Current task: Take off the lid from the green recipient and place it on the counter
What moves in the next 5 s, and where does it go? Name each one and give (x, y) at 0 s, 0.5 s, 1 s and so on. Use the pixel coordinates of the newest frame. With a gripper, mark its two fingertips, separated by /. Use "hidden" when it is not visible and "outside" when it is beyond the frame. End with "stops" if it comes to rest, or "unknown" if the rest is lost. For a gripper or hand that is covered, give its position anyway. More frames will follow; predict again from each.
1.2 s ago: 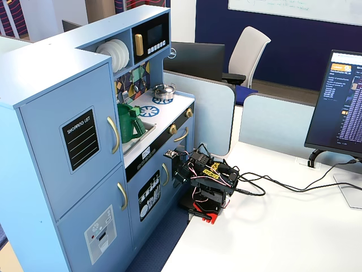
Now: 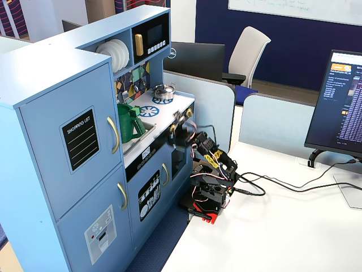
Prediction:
green lid: (125, 110) (125, 110) (125, 110) (125, 110) (125, 110) (125, 110) (125, 109) (125, 105) (138, 94) (147, 95) (150, 106)
black robot gripper: (159, 149)/(159, 146) (140, 123)/(153, 113) (134, 118)/(146, 105) (131, 117)/(142, 105) (128, 117)/(139, 106) (125, 116)/(135, 107) (127, 113)/(135, 106) (128, 108)/(135, 103) (143, 97)/(150, 92) (153, 97)/(161, 93) (155, 106)/(163, 103)

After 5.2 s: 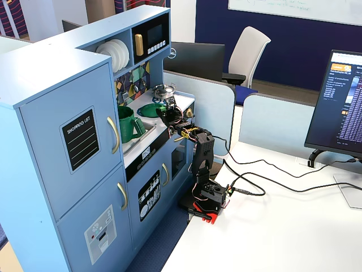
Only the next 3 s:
black robot gripper: (156, 110)/(163, 107) (148, 116)/(165, 108) (152, 111)/(170, 103) (150, 138)/(154, 135) (161, 175)/(161, 173) (166, 187)/(165, 185) (169, 194)/(168, 192)

